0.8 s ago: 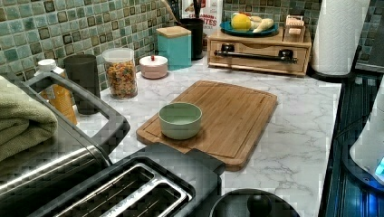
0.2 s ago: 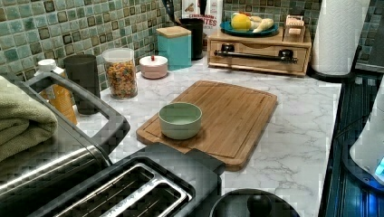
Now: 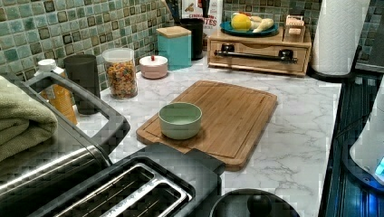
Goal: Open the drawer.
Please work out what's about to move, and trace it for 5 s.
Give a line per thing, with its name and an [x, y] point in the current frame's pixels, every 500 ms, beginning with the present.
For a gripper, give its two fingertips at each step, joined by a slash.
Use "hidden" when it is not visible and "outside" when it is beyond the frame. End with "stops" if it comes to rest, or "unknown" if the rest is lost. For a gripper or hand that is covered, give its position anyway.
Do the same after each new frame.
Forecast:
robot gripper: [205, 17]/[212, 7] [205, 34]/[213, 22] [210, 43]/[218, 31] [234, 43]/[241, 31] [247, 46]/[253, 34] [242, 47]/[249, 36] [242, 56]/[249, 44] [243, 60]/[249, 48] [240, 62]/[247, 50] [240, 67]/[247, 55] [243, 73]/[250, 60]

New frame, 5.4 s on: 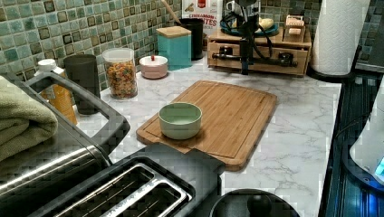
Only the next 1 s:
wooden drawer with black handle: [259, 51] [256, 57] [253, 67]
robot gripper: [245, 74]/[251, 61] [236, 83]/[245, 70] [230, 97]/[239, 83]

